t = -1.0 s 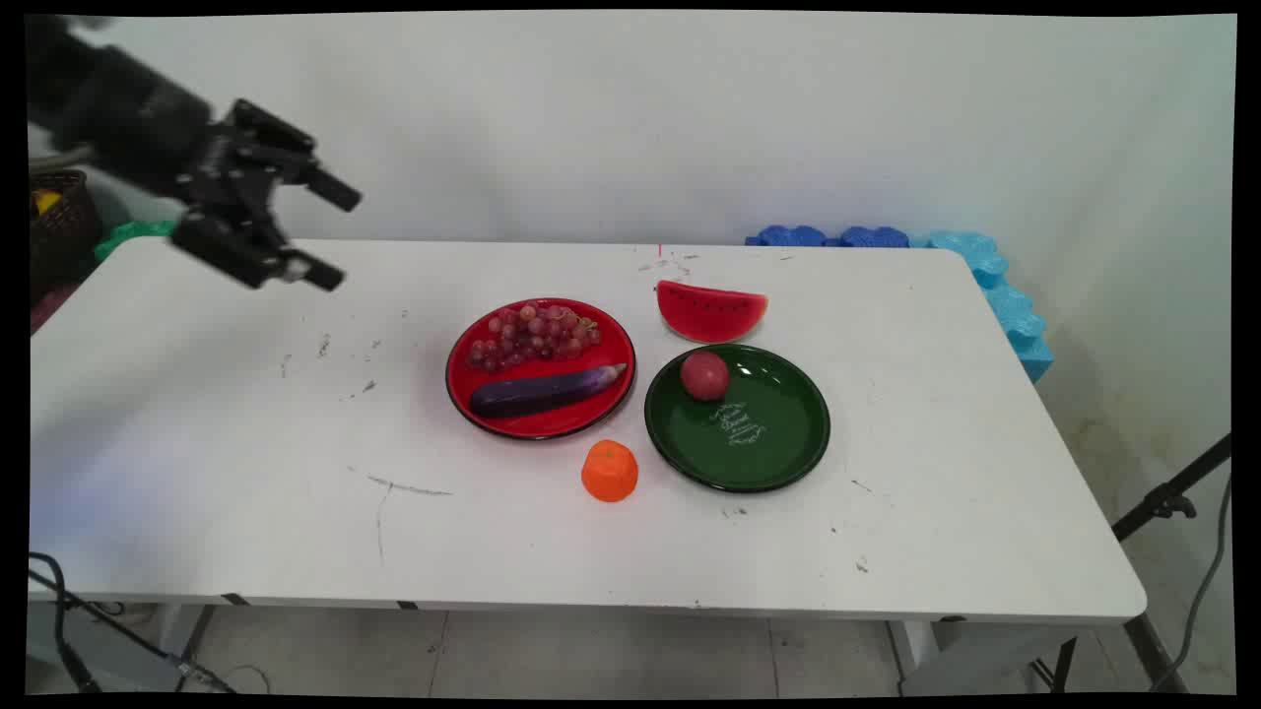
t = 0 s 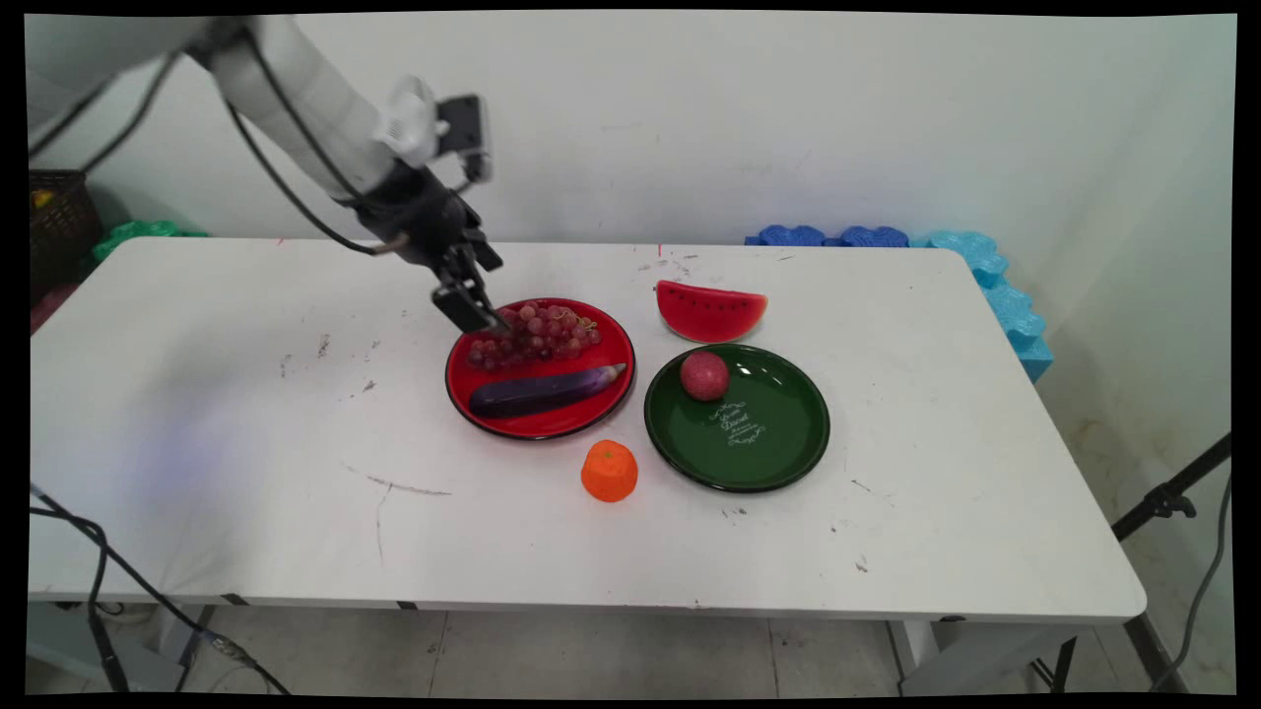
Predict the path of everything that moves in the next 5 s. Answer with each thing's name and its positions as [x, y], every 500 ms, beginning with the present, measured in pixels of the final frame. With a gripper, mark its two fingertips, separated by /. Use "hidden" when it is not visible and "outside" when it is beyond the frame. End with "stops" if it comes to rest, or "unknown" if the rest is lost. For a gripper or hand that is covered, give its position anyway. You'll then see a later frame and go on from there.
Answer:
purple eggplant: [544, 392] [544, 392] [544, 392] [545, 393] [546, 394] [554, 383] [565, 370] [575, 357] [591, 419] [608, 486] [615, 508]
black robot gripper: [493, 331]/[498, 266] [525, 360]/[531, 303] [544, 388]/[546, 335] [552, 394]/[551, 355] [560, 399]/[557, 375] [570, 388]/[565, 365] [579, 374]/[574, 351] [589, 359]/[583, 336] [601, 424]/[599, 399] [614, 494]/[616, 468] [617, 516]/[617, 492]

